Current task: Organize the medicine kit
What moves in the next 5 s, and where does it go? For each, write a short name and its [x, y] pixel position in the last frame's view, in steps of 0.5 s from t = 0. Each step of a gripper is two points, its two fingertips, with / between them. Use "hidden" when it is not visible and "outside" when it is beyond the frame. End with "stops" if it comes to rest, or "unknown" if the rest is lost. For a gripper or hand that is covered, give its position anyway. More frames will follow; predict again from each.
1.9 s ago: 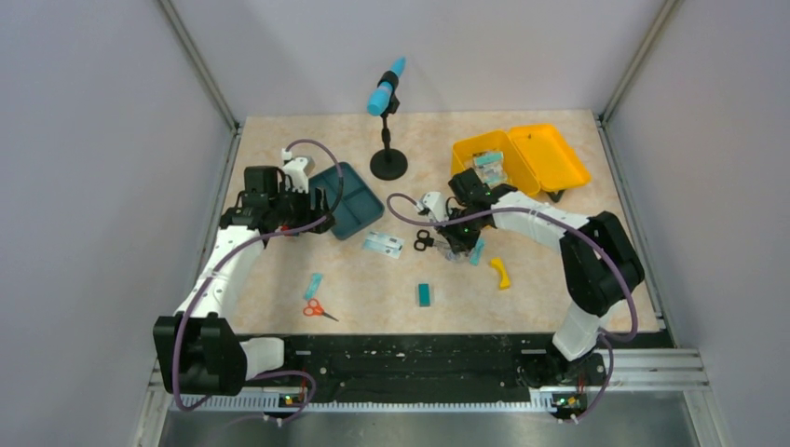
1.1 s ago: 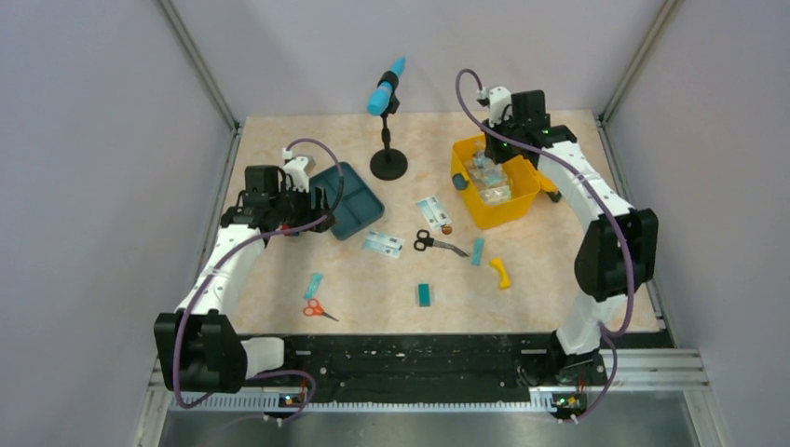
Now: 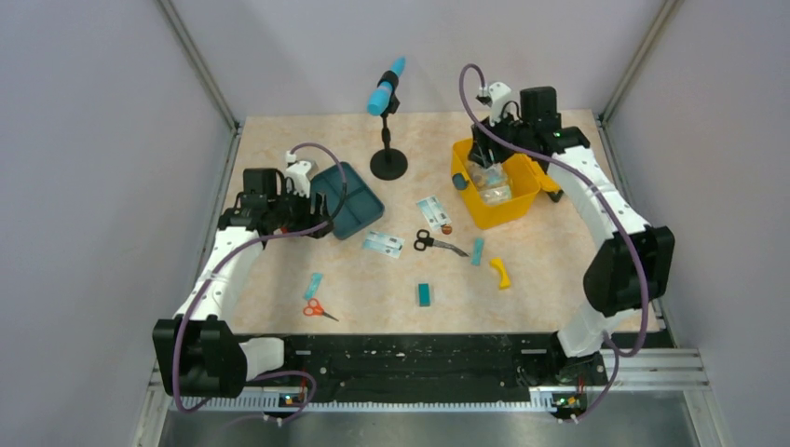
robot's left gripper: [315, 221]/[335, 226] [335, 222]/[351, 234] [330, 228]/[347, 242] [300, 238]/[321, 238] [287, 231]/[308, 228] [296, 232]/[315, 229] [297, 232]/[316, 229] [295, 232]/[315, 229] [270, 232]/[290, 221] [267, 239]/[287, 228] [269, 239]/[288, 229]
robot's right gripper: [469, 157]/[483, 147] [451, 239]/[461, 219] [455, 243]/[466, 227] [431, 213]/[441, 201] [435, 194]/[449, 181] [468, 181]/[485, 168] [476, 194]/[481, 190] [451, 185]/[463, 173] [373, 201]/[382, 188] [351, 218]/[361, 207] [354, 221]/[356, 219]

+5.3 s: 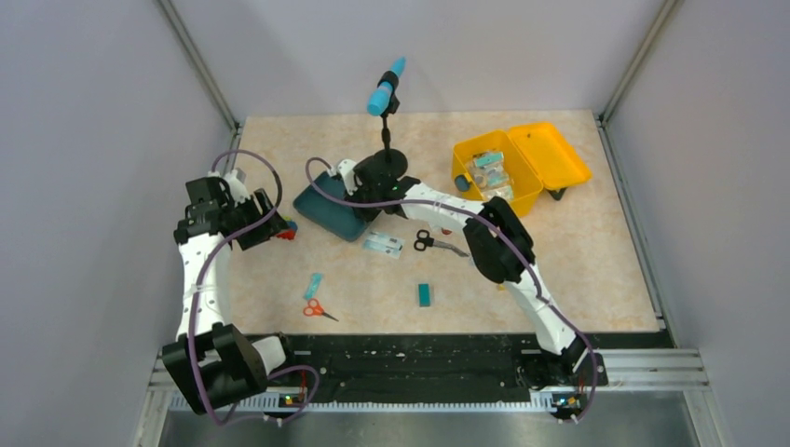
dark teal divided tray: [336, 206] [399, 188] [463, 169] [504, 156] [498, 155] [497, 159] [497, 163] stops
robot's left gripper: [270, 236]/[289, 226] [273, 231]/[289, 221] [279, 222]/[294, 213] [278, 223]/[293, 214] [278, 222]/[293, 214] [279, 226]/[294, 217] [278, 226]/[294, 217] [279, 226]/[294, 218] [279, 228]/[295, 220] [285, 239]/[300, 229] [287, 246]/[303, 232]
robot's right gripper: [356, 215]/[356, 215] [408, 207]/[408, 206] [491, 183]/[492, 183] [517, 171]/[518, 170] [514, 168]/[514, 168] [511, 179]/[512, 179] [508, 186]/[509, 186] [506, 186]/[514, 183] [481, 168]/[492, 163] [407, 237]/[414, 223] [393, 249]/[398, 236]

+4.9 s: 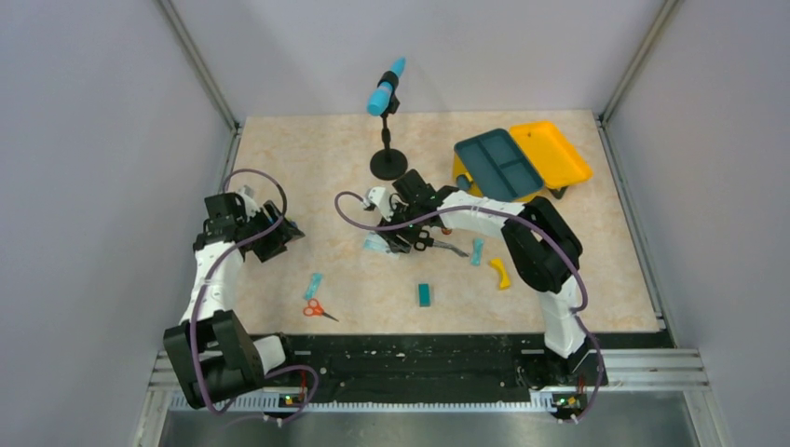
white and blue flat packet: [383, 245] [384, 240] [379, 227] [385, 229] [454, 169] [474, 155] [483, 152] [492, 150] [496, 148] [497, 149] hidden
robot's left gripper: [286, 247]/[302, 234] [301, 240]/[314, 230] [352, 225]/[361, 221] [362, 225]/[370, 222] [352, 223]/[362, 226] [348, 224]/[358, 231] [346, 228]/[357, 234] [347, 227]/[357, 233] [346, 227]/[356, 233] [343, 227]/[354, 233] [336, 229]/[352, 237]
robot's right gripper: [393, 249]/[399, 233] [395, 240]/[395, 240] [393, 229]/[393, 228] [398, 231]/[398, 231] [467, 172]/[467, 172] [500, 158]/[501, 158] [509, 148]/[510, 148] [507, 156]/[512, 152] [498, 137]/[500, 135] [491, 143]/[493, 142] [461, 174]/[472, 164]

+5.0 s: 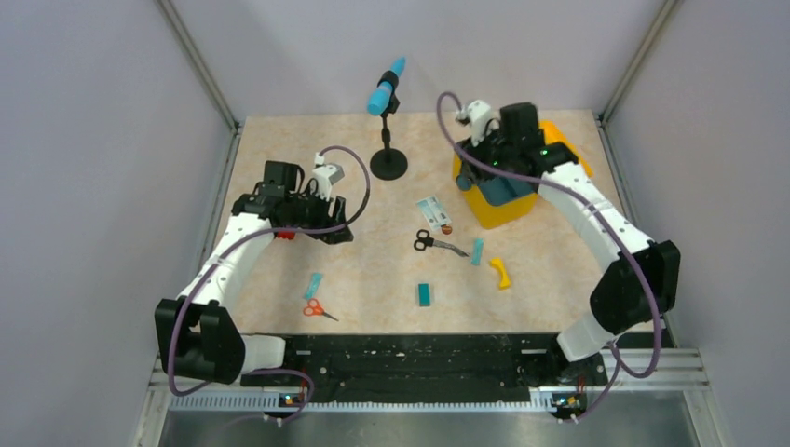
white and blue flat packet: [433, 212] [433, 212] [431, 212] [426, 214] [424, 214] [423, 215] [421, 214] [420, 216] [419, 215] [421, 209] [443, 186]
robot's left gripper: [337, 229]/[352, 237] [322, 237]/[342, 238] [321, 236]/[338, 234] [323, 235]/[339, 233] [324, 233]/[340, 231] [318, 230]/[334, 227] stops
robot's right gripper: [462, 172]/[473, 162] [430, 224]/[442, 215] [430, 225]/[442, 217] [433, 219]/[434, 219] [429, 217]/[441, 209] [434, 222]/[442, 217] [437, 219]/[439, 218] [423, 229]/[437, 221] [422, 223]/[434, 217] [432, 220]/[432, 220] [455, 177]/[455, 176]

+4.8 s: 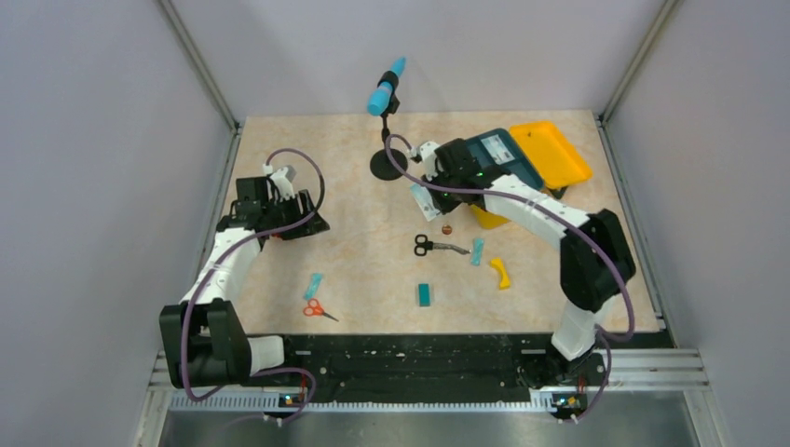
white and blue flat packet: [426, 201] [477, 156] [498, 141] [496, 146] [497, 148] [497, 149] hidden [497, 149] stops
light blue bandage strip: [314, 286] [314, 286] [314, 286] [314, 286] [314, 286] [314, 286] [314, 286] [314, 286] [313, 286] [317, 280] [342, 223]
robot's left gripper: [311, 230]/[327, 226] [312, 231]/[328, 227] [309, 231]/[325, 228] [308, 231]/[324, 227] [308, 231]/[324, 227] [294, 203]/[312, 205] [301, 239]/[314, 248] [307, 278]/[317, 285] [307, 284]/[313, 288] [315, 283]/[315, 283] [343, 218]/[343, 218]
robot's right gripper: [437, 204]/[438, 204] [511, 128]/[512, 128] [511, 149]/[512, 148] [510, 148]/[516, 144] [502, 132]/[508, 129] [484, 132]/[497, 125] [459, 210]/[472, 195] [468, 220]/[481, 205] [470, 229]/[478, 215] [469, 229]/[477, 215] [441, 193]/[453, 181]

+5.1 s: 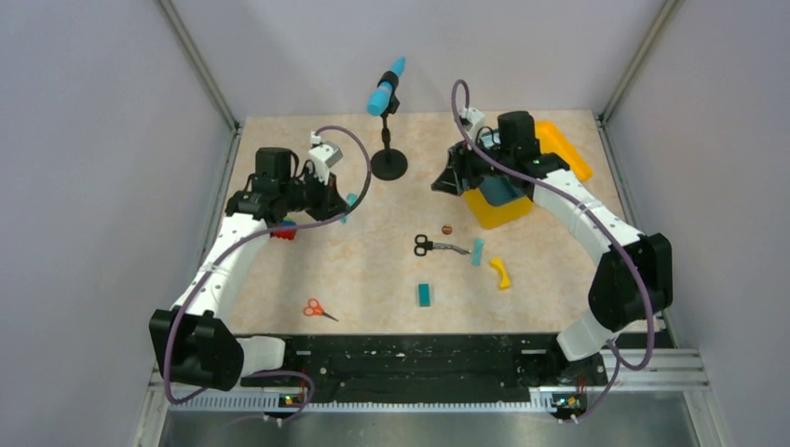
light blue bandage strip: [348, 207] [372, 191] [384, 184] [386, 179] [403, 182] [462, 175] [521, 167] [521, 181] stops
robot's left gripper: [349, 207]/[349, 207] [374, 190]/[374, 190] [386, 180]/[386, 180] [387, 177]/[387, 177] [382, 178]/[391, 183] [364, 194]/[378, 204] [361, 202]/[375, 211] [359, 202]/[374, 212] [348, 205]/[365, 214] [342, 208]/[359, 217] [338, 210]/[356, 217]
robot's right gripper: [432, 186]/[445, 175] [390, 171]/[397, 166] [386, 173]/[391, 169] [387, 173]/[389, 171] [391, 179]/[391, 179] [488, 153]/[488, 153] [523, 165]/[524, 165] [519, 161]/[528, 154] [455, 232]/[461, 222] [468, 247]/[477, 243] [470, 251]/[479, 247]

